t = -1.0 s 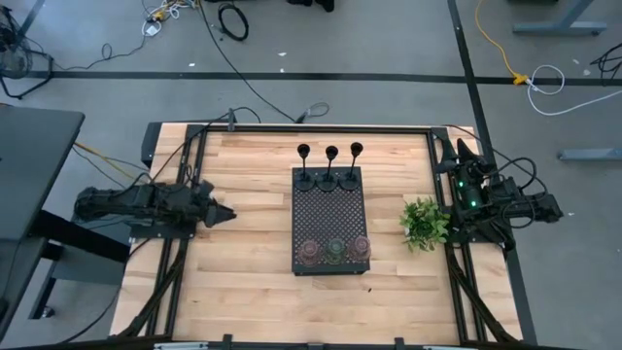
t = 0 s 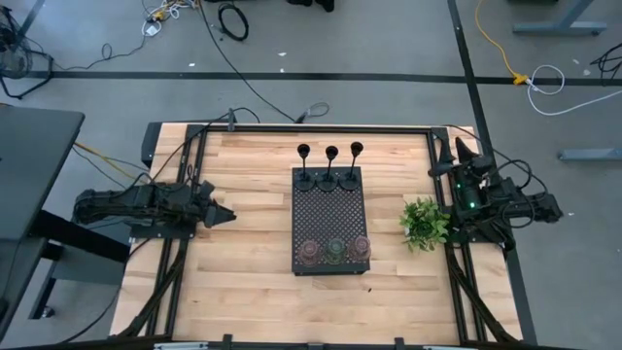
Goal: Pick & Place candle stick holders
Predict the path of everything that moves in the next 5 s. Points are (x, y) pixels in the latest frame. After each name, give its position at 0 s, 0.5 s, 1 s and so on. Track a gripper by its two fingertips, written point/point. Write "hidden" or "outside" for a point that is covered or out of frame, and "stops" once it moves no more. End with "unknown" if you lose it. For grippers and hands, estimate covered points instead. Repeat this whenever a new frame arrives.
robot's left gripper: (235, 213)/(237, 218) (234, 214)/(237, 219) (234, 214)/(237, 219) (234, 214)/(237, 219) (234, 214)/(237, 219) (237, 213)/(238, 217) (230, 231)/(220, 246) (242, 211)/(237, 227) stops
robot's right gripper: (442, 140)/(456, 137) (396, 206)/(395, 192) (394, 226)/(390, 210) (392, 217)/(390, 202) stops

